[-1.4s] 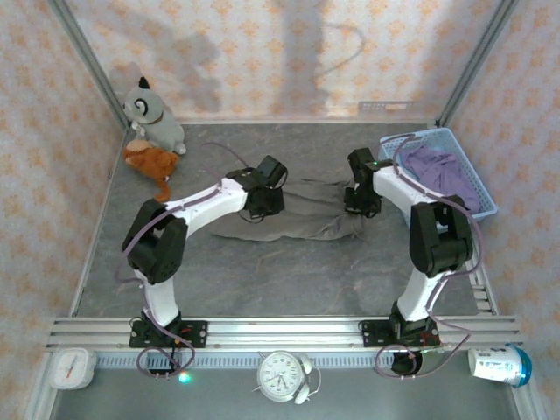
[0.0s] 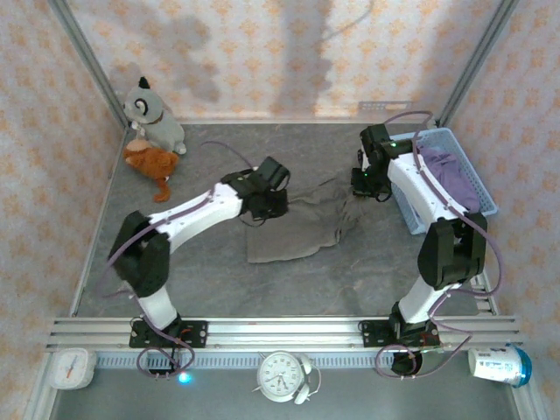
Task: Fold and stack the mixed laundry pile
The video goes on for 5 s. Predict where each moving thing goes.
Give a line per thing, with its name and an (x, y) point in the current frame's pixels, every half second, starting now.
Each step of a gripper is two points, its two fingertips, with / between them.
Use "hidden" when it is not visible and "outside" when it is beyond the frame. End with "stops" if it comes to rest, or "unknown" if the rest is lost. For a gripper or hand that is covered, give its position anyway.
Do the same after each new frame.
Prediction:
grey drawstring shorts: (301, 220) (297, 221) (292, 222) (288, 223) (287, 223) (285, 223) (286, 223) (288, 223) (288, 223) (292, 220) (296, 217)
robot's left gripper: (280, 211)/(280, 211) (255, 240)/(255, 240) (258, 240)/(258, 240) (258, 240)/(258, 240) (245, 237)/(246, 237) (223, 217)/(235, 214) (286, 209)/(292, 208) (256, 225)/(260, 225) (274, 219)/(279, 219) (268, 238)/(272, 238) (263, 201)/(275, 203)
robot's right gripper: (359, 194)/(363, 194) (359, 195)/(362, 195) (327, 198)/(330, 198) (293, 207)/(296, 207) (278, 197)/(299, 199) (305, 197)/(312, 199) (310, 215)/(314, 216) (314, 216)/(317, 217) (304, 195)/(308, 197) (304, 197)/(307, 198) (318, 220)/(326, 225)

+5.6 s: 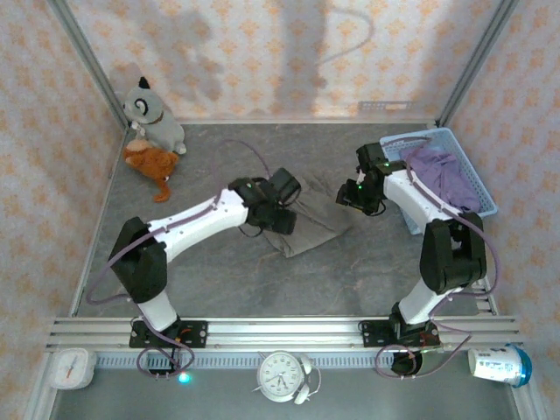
grey drawstring shorts: (302, 213) (299, 214) (296, 215) (293, 215) (289, 213) (287, 213) (260, 190) (228, 163) (209, 153) (195, 153) (191, 153)
grey plush raccoon: (153, 119) (153, 119) (153, 119) (153, 119) (153, 119) (153, 119) (153, 119) (153, 119) (146, 117) (136, 115) (133, 115)
orange-brown plush toy: (151, 165) (151, 165) (151, 165) (151, 165) (151, 165) (151, 165) (151, 165) (151, 164) (144, 164) (134, 163) (131, 164)
robot's left gripper: (266, 220)/(286, 225) (275, 246)/(287, 250) (247, 236)/(262, 240) (271, 229)/(280, 231) (255, 228)/(274, 230) (273, 219)/(298, 218) (260, 211)/(283, 211) (217, 175)/(239, 174) (190, 169)/(211, 166) (176, 172)/(198, 167) (177, 144)/(206, 133)
robot's right gripper: (341, 203)/(355, 208) (344, 218)/(351, 220) (340, 222)/(350, 226) (316, 215)/(320, 217) (315, 217)/(324, 222) (336, 178)/(362, 194) (349, 183)/(376, 199) (357, 181)/(384, 196) (390, 169)/(414, 189) (408, 158)/(429, 179) (425, 173)/(445, 191)

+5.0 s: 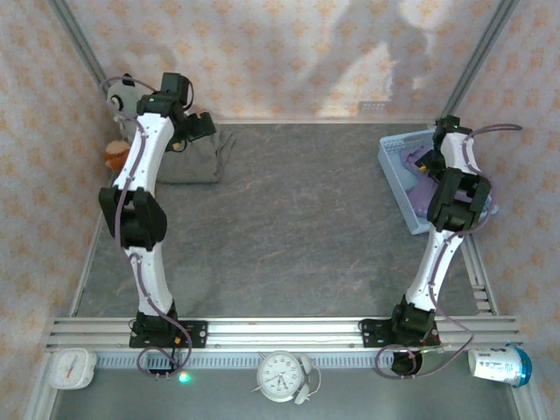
purple T-shirt: (439, 181) (436, 178) (453, 98) (381, 163) (323, 214) (321, 208) (313, 191) (305, 195) (302, 216) (303, 206) (318, 199)
robot's left gripper: (177, 144)/(207, 133) (197, 180)/(225, 165) (205, 172)/(231, 154) (205, 183)/(232, 165) (214, 203)/(243, 188) (228, 211)/(258, 199) (203, 205)/(232, 189) (202, 209)/(231, 192) (241, 233)/(267, 229) (257, 233)/(257, 233) (229, 197)/(229, 197)
robot's right gripper: (425, 173)/(445, 191) (432, 176)/(434, 177) (454, 93)/(455, 95) (356, 138)/(358, 139) (336, 183)/(360, 198) (326, 217)/(327, 218) (315, 131)/(316, 131) (351, 188)/(367, 198) (329, 234)/(347, 241) (329, 256)/(330, 256) (378, 200)/(379, 200)

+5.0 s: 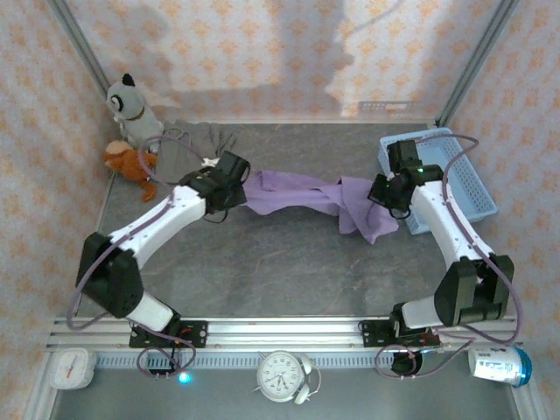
purple T-shirt: (318, 199) (304, 213) (304, 213) (305, 203) (323, 177) (303, 165) (302, 178) (301, 192) (301, 194) (301, 194) (299, 190)
robot's left gripper: (230, 197)/(230, 197) (224, 223)/(224, 223) (227, 228)/(227, 228) (224, 224)/(224, 224) (188, 147)/(188, 147) (188, 170)/(188, 170) (184, 142)/(184, 142) (203, 181)/(203, 181) (204, 216)/(204, 216) (207, 216)/(207, 216) (205, 222)/(205, 222)
robot's right gripper: (378, 200)/(379, 200) (356, 220)/(375, 226) (352, 251)/(372, 257) (363, 216)/(364, 216) (408, 110)/(408, 110) (399, 146)/(399, 146) (396, 121)/(396, 121) (353, 124)/(369, 135) (362, 177)/(381, 189) (347, 236)/(358, 242) (353, 239)/(353, 239)

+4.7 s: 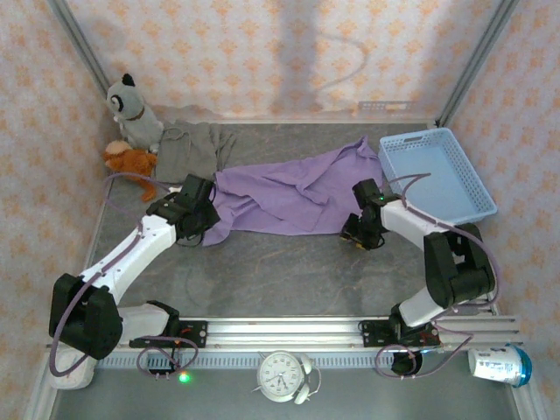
purple T-shirt: (301, 194) (297, 187) (293, 179) (290, 171) (289, 162) (283, 167) (271, 200) (290, 222) (290, 222) (290, 220) (286, 207)
robot's left gripper: (206, 220)/(206, 220) (205, 217)/(205, 217) (185, 142)/(185, 142) (202, 82)/(202, 82) (141, 63)/(141, 63) (121, 55)/(121, 55) (206, 82)/(215, 77) (205, 142)/(233, 129) (224, 203)/(229, 200) (211, 216)/(216, 214) (205, 184)/(210, 183)
robot's right gripper: (346, 238)/(357, 244) (356, 231)/(356, 231) (400, 147)/(400, 147) (399, 86)/(399, 86) (453, 82)/(454, 82) (454, 102)/(454, 102) (387, 122)/(392, 125) (371, 133)/(392, 147) (364, 214)/(383, 224) (360, 214)/(379, 225) (354, 191)/(373, 203)

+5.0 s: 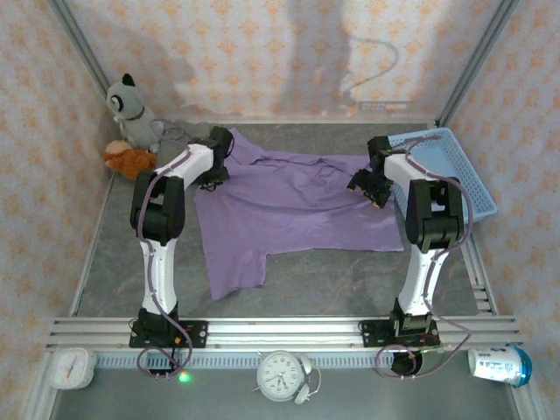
robot's left gripper: (205, 184)/(210, 183) (199, 195)/(211, 192) (215, 220)/(215, 220) (209, 204)/(209, 204) (189, 212)/(203, 208) (238, 239)/(238, 239) (264, 259)/(264, 259) (230, 251)/(249, 248) (199, 285)/(217, 280) (206, 292)/(218, 287) (213, 285)/(213, 285)
robot's right gripper: (354, 191)/(373, 203) (361, 200)/(382, 209) (369, 226)/(384, 234) (368, 228)/(386, 237) (364, 217)/(391, 231) (368, 223)/(395, 238) (371, 227)/(396, 243) (386, 235)/(400, 246) (385, 237)/(401, 249) (388, 243)/(402, 255) (384, 243)/(395, 251)

